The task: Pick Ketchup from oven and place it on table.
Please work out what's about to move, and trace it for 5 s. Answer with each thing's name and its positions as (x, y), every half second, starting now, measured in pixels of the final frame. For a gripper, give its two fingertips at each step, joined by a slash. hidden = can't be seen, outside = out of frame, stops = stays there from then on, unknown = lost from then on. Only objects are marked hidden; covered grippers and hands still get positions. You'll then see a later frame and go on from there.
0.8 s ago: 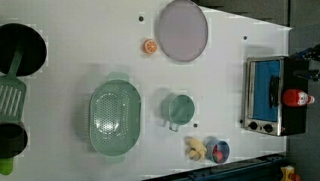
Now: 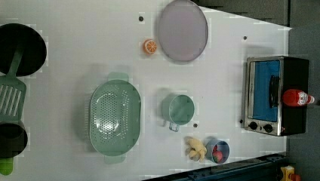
red ketchup bottle: (297, 98) (297, 98) (297, 98) (297, 100) (299, 100) (301, 93) (281, 92) (252, 94) (222, 100) (211, 95) (210, 94)
black robot gripper: outside outside outside (302, 90)/(303, 111) (301, 91)/(303, 108) (304, 84)/(306, 100) (282, 83)/(287, 99) (250, 86)/(258, 101) (219, 92)/(228, 106) (209, 88)/(216, 101) (216, 82)/(223, 99)

